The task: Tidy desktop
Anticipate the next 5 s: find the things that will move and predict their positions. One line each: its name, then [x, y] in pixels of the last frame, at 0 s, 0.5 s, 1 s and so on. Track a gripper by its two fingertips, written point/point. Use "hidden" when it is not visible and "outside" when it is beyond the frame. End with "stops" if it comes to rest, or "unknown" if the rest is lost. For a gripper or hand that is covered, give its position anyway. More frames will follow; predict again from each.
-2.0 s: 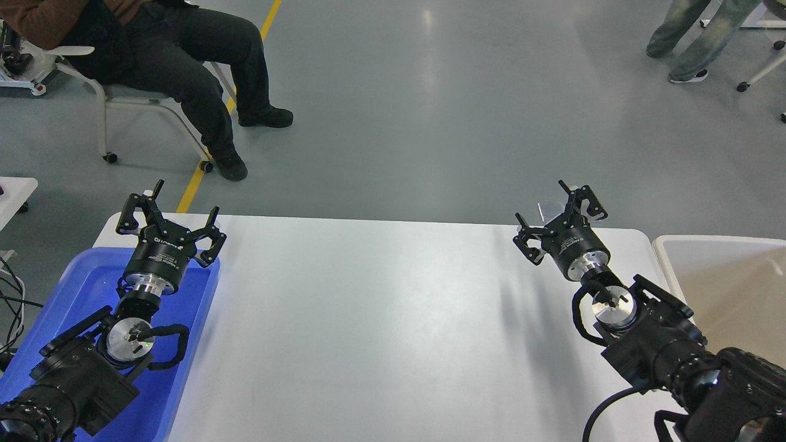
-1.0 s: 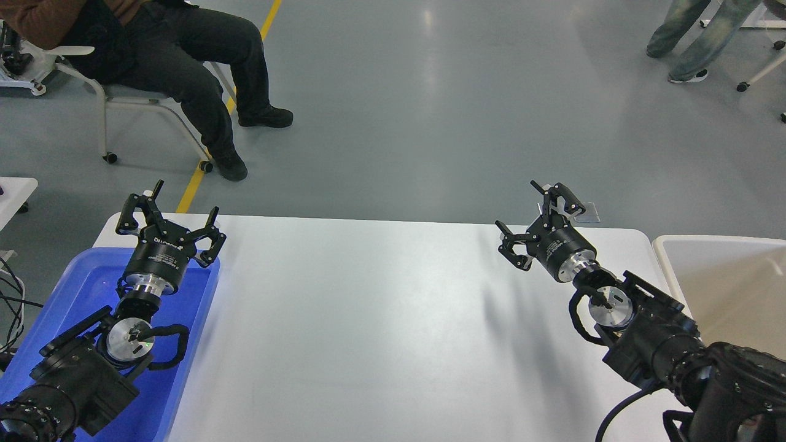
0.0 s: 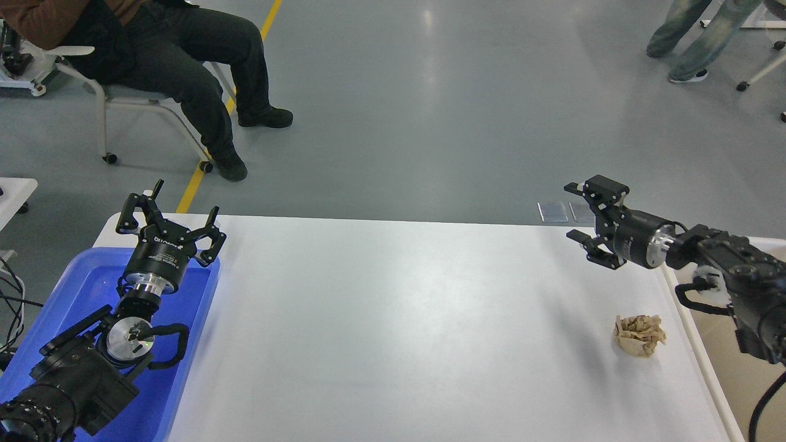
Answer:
crumpled brown paper ball: [639, 335] [639, 335] [639, 335] [639, 335] [638, 335] [638, 336] [637, 341] [636, 344] [635, 346] [644, 331] [673, 294]
robot's right gripper: [573, 182]/[575, 223] [593, 228]/[620, 252] [597, 276]/[629, 289] [604, 293]/[639, 294] [609, 299]/[646, 298] [604, 310]/[641, 307] [602, 319]/[639, 316] [601, 326]/[633, 322] [608, 332]/[620, 331] [618, 323]/[618, 323] [652, 281]/[652, 281]

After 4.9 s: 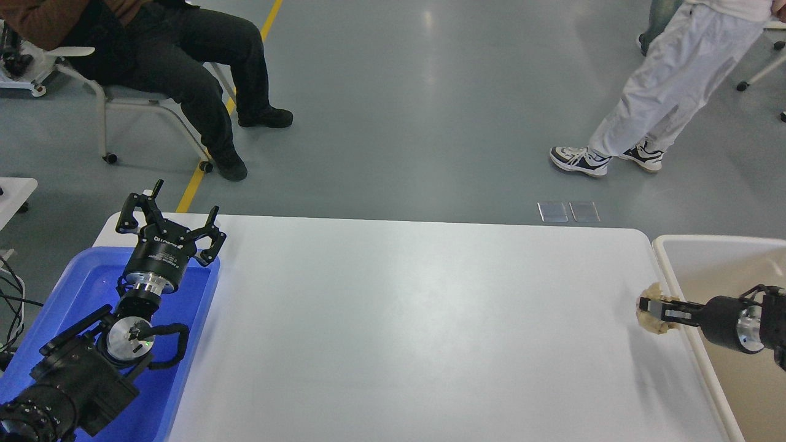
crumpled brown paper ball: [657, 308] [718, 255] [773, 232] [785, 252] [780, 288] [758, 312] hidden hidden hidden hidden hidden
robot's right gripper: [637, 297]/[637, 297] [701, 236]/[701, 236] [764, 211]/[764, 211] outside outside [779, 293]/[773, 328] [781, 289]/[766, 335] outside/[763, 286] [764, 162]/[710, 195] [655, 128]/[605, 158] [564, 132]/[520, 164]

